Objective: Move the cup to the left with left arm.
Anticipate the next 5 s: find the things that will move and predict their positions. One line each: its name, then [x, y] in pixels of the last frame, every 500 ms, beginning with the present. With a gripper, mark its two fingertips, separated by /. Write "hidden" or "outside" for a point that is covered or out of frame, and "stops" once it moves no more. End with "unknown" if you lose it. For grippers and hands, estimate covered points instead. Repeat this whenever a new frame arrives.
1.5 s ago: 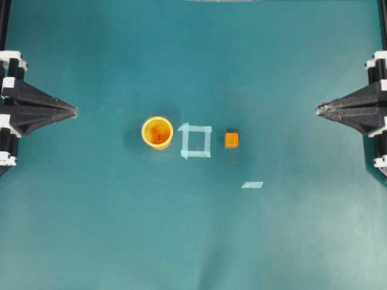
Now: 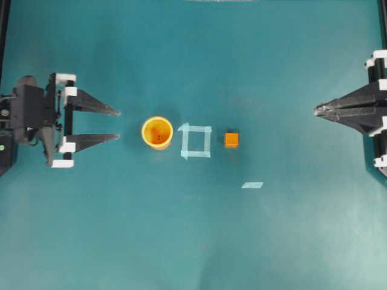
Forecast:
orange cup: [157, 133] [157, 133] [157, 133] [159, 134] [163, 133] [164, 130] [149, 129] [123, 129] [97, 129] [85, 131] [76, 133]
robot's left gripper: [119, 109]/[119, 138] [132, 108]/[131, 142] [141, 112]/[141, 148] [155, 119]/[154, 154] [167, 117]/[168, 151] [169, 118]/[169, 149] [160, 114]/[160, 145] [132, 114]/[132, 146] [102, 113]/[102, 145] [77, 114]/[76, 147] [73, 120]/[70, 153]

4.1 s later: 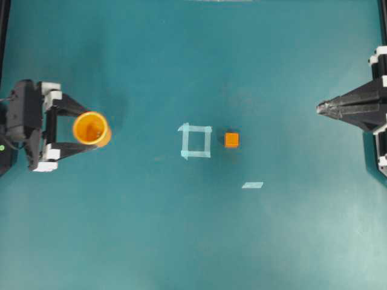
orange cup: [92, 129] [83, 132] [74, 134] [65, 136] stops
robot's left gripper: [97, 114]/[97, 146] [74, 113]/[73, 146] [73, 120]/[70, 153] stops

